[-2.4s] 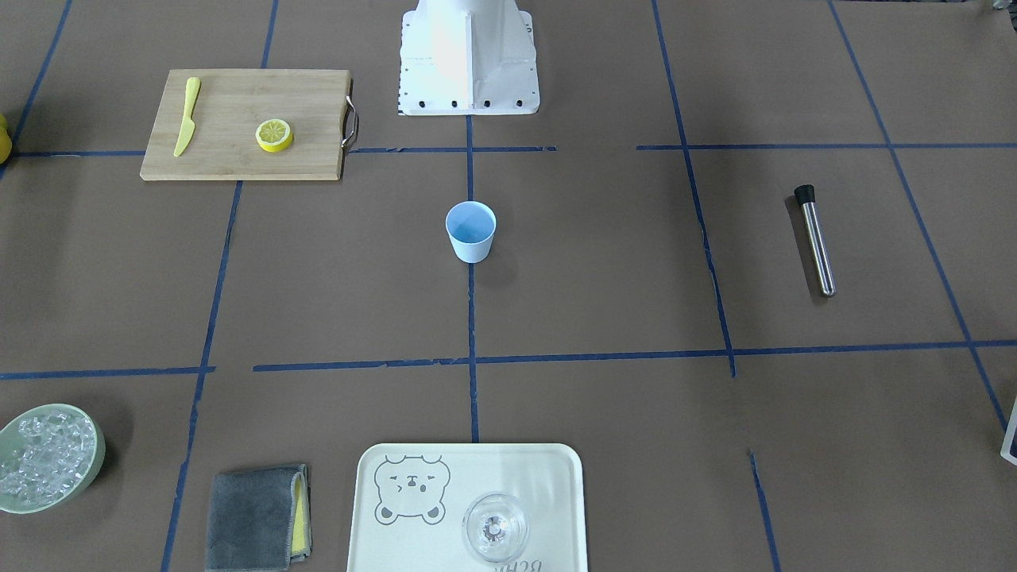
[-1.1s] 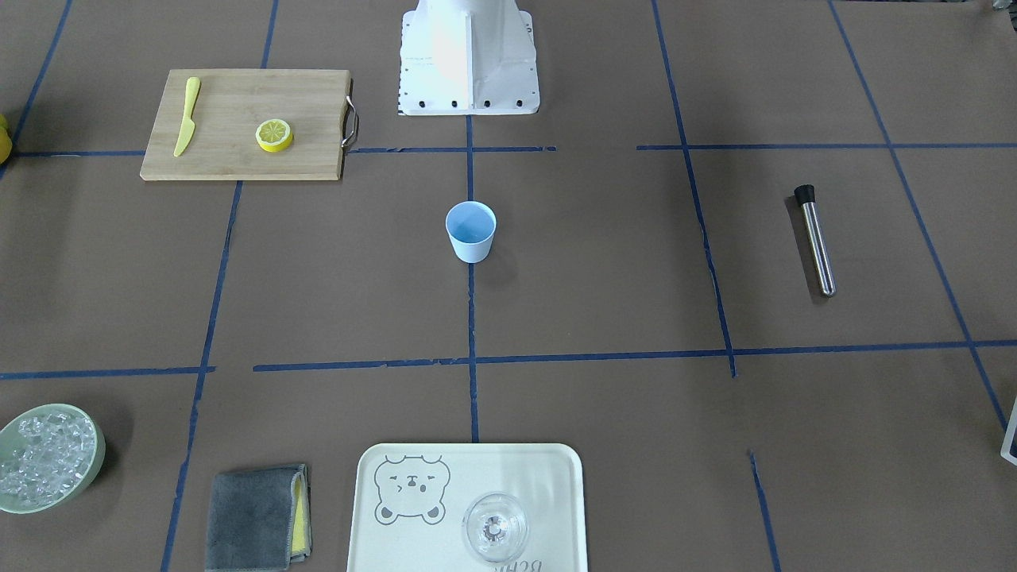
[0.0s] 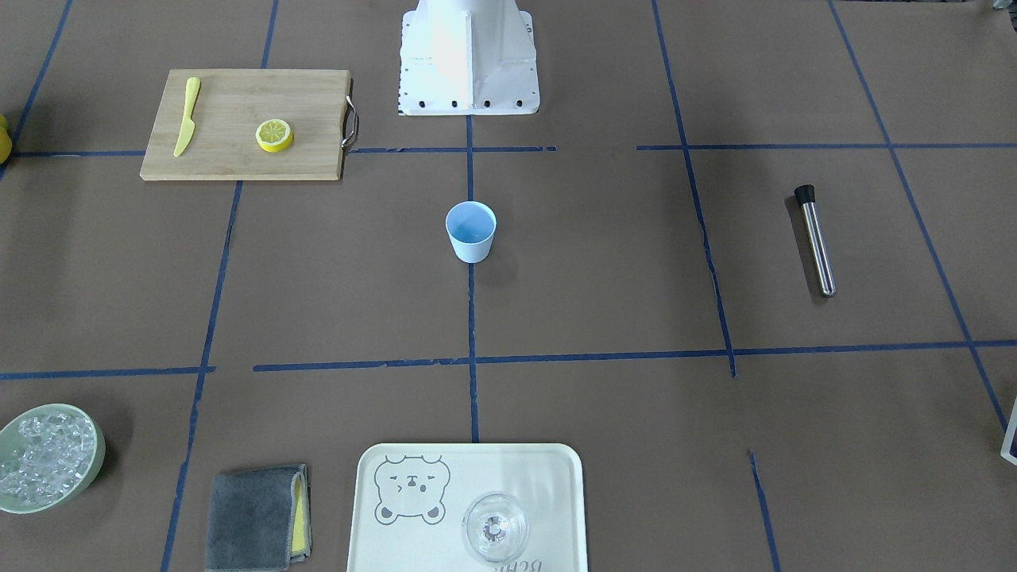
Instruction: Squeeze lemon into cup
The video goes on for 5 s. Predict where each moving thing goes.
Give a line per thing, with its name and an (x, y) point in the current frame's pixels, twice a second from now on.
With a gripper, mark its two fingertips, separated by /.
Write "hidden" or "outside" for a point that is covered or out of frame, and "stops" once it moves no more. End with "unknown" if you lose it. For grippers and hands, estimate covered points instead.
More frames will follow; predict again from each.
robot's right gripper: outside outside outside outside (97, 191)/(24, 208) (256, 155)/(196, 167) (315, 128)/(262, 134) (297, 128)/(245, 134) stops

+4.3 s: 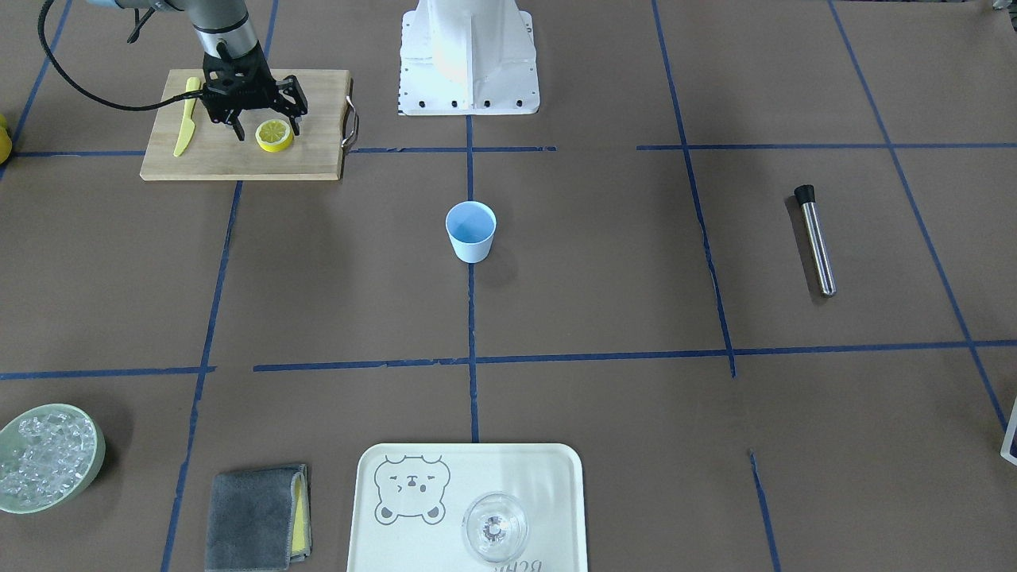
lemon slice: (275, 138) (275, 138) (275, 138) (277, 139) (279, 140) (283, 138) (287, 136) (293, 138) (301, 143) (308, 148) (310, 149)
lemon slice: (275, 137) (275, 137) (275, 137) (277, 137) (279, 138) (283, 135) (287, 132) (308, 137) (346, 152) (385, 167) (394, 170)
lemon slice: (273, 135) (273, 135) (273, 135) (275, 135) (278, 135) (282, 132) (286, 129) (310, 137) (358, 158) (405, 179) (435, 195)
lemon slice: (273, 132) (273, 132) (273, 132) (275, 133) (278, 133) (281, 130) (284, 126) (309, 132) (355, 147) (402, 163) (433, 179)
robot's right gripper: (296, 134)/(246, 138) (296, 135)/(248, 140) (298, 138)/(251, 143) (306, 142)/(263, 146) (301, 144)/(263, 147) (303, 142)/(269, 145) (305, 138)/(272, 142) (321, 138)/(294, 141) (361, 144)/(337, 144) (411, 175)/(385, 173) (469, 211)/(442, 208)

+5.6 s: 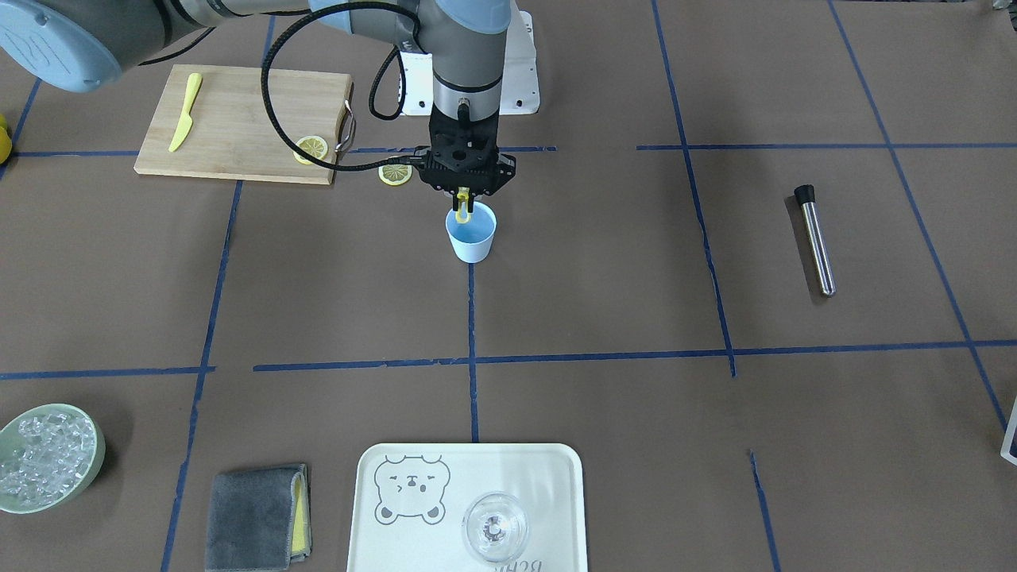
lemon slice: (462, 210) (466, 221) (468, 229) (470, 233) stops
robot's left gripper: outside outside outside outside outside outside outside (987, 278)/(919, 252) (893, 288)/(839, 280) (872, 286)/(831, 284) (861, 284)/(820, 281)
robot's right gripper: (468, 211)/(457, 209) (477, 204)/(452, 202) (495, 200)/(435, 195) (483, 206)/(422, 204) (394, 225)/(327, 235) (225, 264)/(149, 278) (39, 259)/outside outside outside stops

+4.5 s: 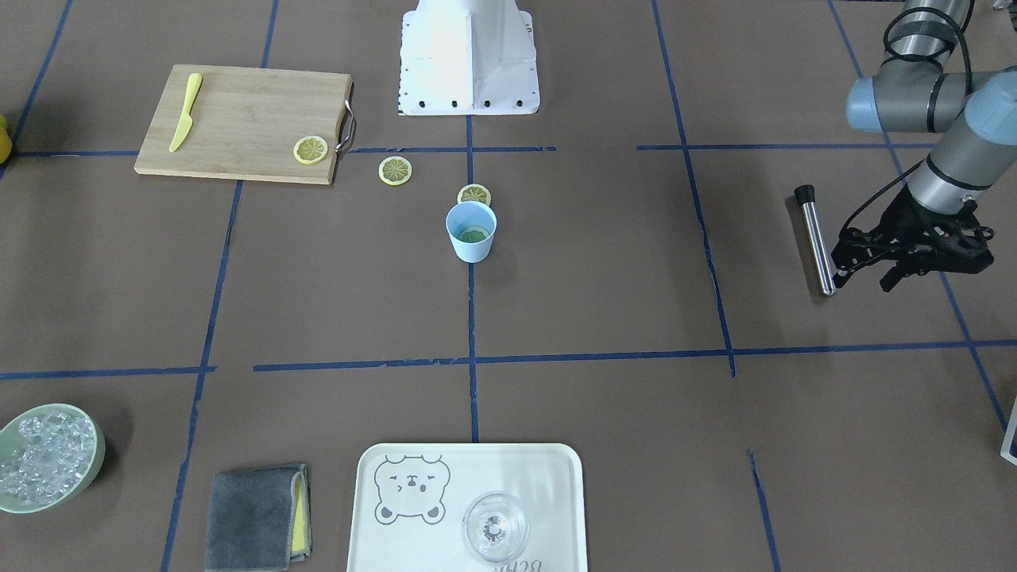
steel muddler with black tip: (815, 240) (815, 240) (815, 240) (815, 240) (814, 238) (812, 237) (788, 256) (760, 278) (658, 256) (565, 224) (475, 191)
robot's left gripper: (872, 287)/(831, 284) (861, 284)/(820, 281) (850, 282)/(810, 278) (841, 281)/(806, 277) (831, 281)/(813, 279) (826, 280)/(810, 277) (808, 283)/(791, 278) (753, 319)/(731, 309) (667, 286)/(645, 271) (509, 212)/(492, 195) (466, 176)/(454, 160)

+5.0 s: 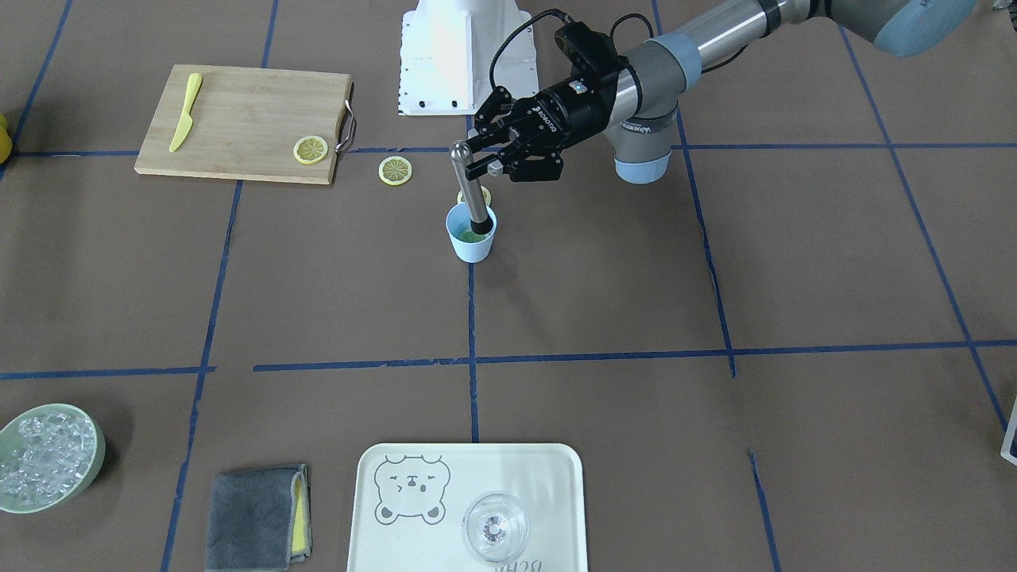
steel muddler with black tip: (470, 189) (468, 190) (468, 196) (465, 190) (457, 173) (449, 155) (542, 200) (654, 257) (728, 283) (746, 262) (763, 241)
robot's left gripper: (466, 175)/(454, 159) (457, 169)/(446, 153) (459, 186)/(449, 172) (451, 181)/(441, 167) (451, 158)/(440, 142) (440, 138)/(425, 122) (507, 239)/(489, 226) (672, 319)/(651, 306) (808, 305)/(784, 297) (843, 275)/(822, 273) (820, 276)/(802, 276)

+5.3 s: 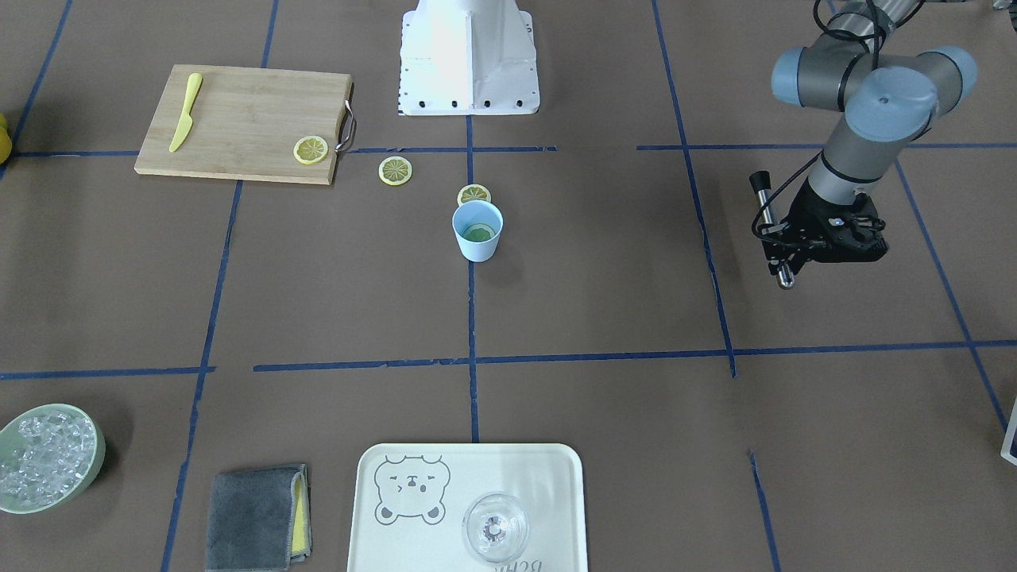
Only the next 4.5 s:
steel muddler with black tip: (774, 229) (760, 231) (747, 233) stops
robot's left gripper: (787, 271)/(771, 271) (753, 270)/(737, 269) (747, 276)/(731, 276) (756, 276)/(730, 275) (820, 287)/(761, 277) (984, 286)/(910, 269) outside outside stops

